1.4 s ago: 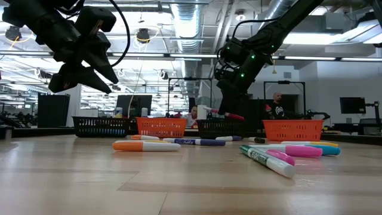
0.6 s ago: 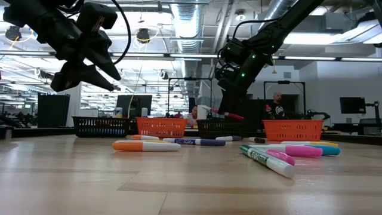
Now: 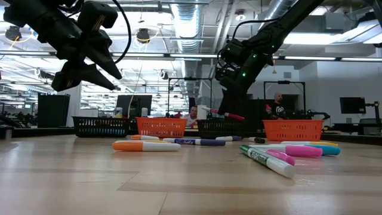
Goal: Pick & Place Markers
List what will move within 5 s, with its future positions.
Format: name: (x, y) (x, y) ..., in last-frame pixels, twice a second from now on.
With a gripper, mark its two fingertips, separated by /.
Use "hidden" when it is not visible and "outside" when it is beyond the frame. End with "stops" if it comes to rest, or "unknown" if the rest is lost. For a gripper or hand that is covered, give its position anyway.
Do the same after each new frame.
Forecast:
robot's right gripper: (218, 114)/(219, 114) (218, 114)/(219, 114) (218, 114)/(220, 115) (212, 101)/(213, 107) (211, 71)/(206, 81) (202, 79)/(201, 84) (185, 101)/(188, 107) (191, 131)/(195, 131) (185, 132)/(190, 133) (193, 154)/(196, 153) (192, 145)/(192, 145)

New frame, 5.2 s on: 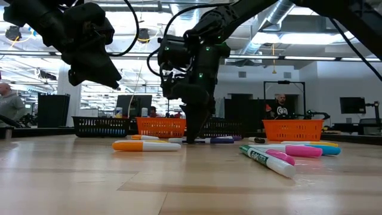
purple Expo marker: (201, 141) (211, 90) (220, 38) (219, 54) (218, 81) (217, 97) (222, 110) (225, 119) hidden hidden hidden
robot's right gripper: (191, 141)/(191, 141) (208, 129)/(208, 130) (209, 36)/(208, 39) (208, 47)/(207, 49) (212, 80)/(212, 81) (212, 95)/(212, 96) (211, 112)/(212, 112) (214, 122)/(215, 122) (213, 122)/(214, 122) (214, 122)/(216, 122) (212, 112)/(216, 115)

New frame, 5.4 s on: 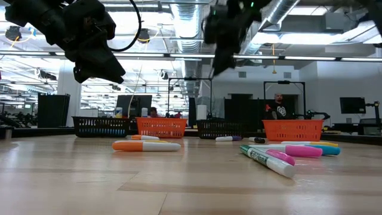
robot's left gripper: (124, 81)/(125, 74) (124, 81)/(125, 74) (124, 80)/(126, 73) (130, 73)/(131, 65) (148, 38)/(149, 27) (161, 18)/(161, 4) (198, 8)/outside (224, 12)/outside (281, 16)/outside (291, 1)/outside outside
robot's right gripper: (214, 67)/(215, 74) (236, 16)/(230, 31) (244, 6)/(238, 19) (259, 8)/(255, 20) (276, 29)/(272, 42) (291, 40)/(288, 52) (297, 45)/(295, 58) stops

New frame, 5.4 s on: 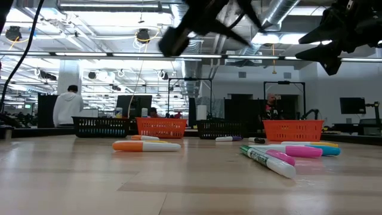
green Expo marker: (267, 161) (267, 161) (267, 161) (258, 161) (249, 161) (238, 160) (242, 160) (242, 160) (242, 160) (232, 156) (220, 152)
robot's left gripper: (261, 38)/(272, 26) (265, 109)/(279, 99) (250, 117)/(263, 108) (245, 138)/(258, 131) (235, 155)/(248, 149) (217, 160)/(230, 156) (233, 155)/(246, 149) (234, 154)/(247, 148) (229, 159)/(242, 153) (221, 165)/(230, 162) (221, 160)/(227, 158)

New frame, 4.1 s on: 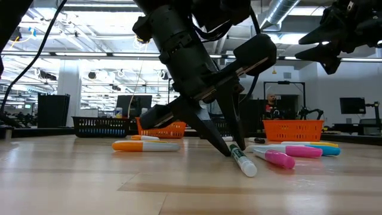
green Expo marker: (242, 160) (230, 155) (217, 151) (221, 120) (241, 127) (266, 146) stops
robot's left gripper: (223, 165)/(237, 159) (221, 164)/(228, 161) (222, 156)/(227, 154) (225, 118)/(229, 116) (227, 79)/(227, 79) (261, 65)/(266, 59) (259, 61)/(269, 49) (175, 71)/(183, 61) (130, 57)/(136, 46) (121, 62)/(125, 51) (121, 61)/(125, 51)
robot's right gripper: (297, 46)/(295, 58) (297, 46)/(295, 58) (297, 46)/(295, 58) (297, 46)/(295, 58) (297, 46)/(295, 58) (297, 46)/(295, 58) (295, 31)/(292, 45) (295, 7)/(284, 24) (272, 71)/(259, 78) (269, 114)/(256, 116) (279, 146)/(262, 144)

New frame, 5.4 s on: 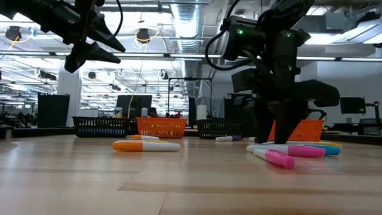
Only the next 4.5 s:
green Expo marker: (266, 146) (259, 144) (257, 144) (256, 144) (251, 142) (237, 129) (227, 94) (216, 59) (209, 78) (221, 98)
yellow-capped marker: (313, 145) (321, 146) (325, 146) stops
robot's right gripper: (278, 157)/(265, 154) (269, 155)/(266, 154) (268, 155)/(266, 154) (267, 154)/(266, 154) (251, 144)/(250, 144) (245, 135)/(244, 136) (237, 61)/(237, 64) (210, 56)/(210, 59) (207, 79)/(207, 80) (224, 100)/(224, 101)

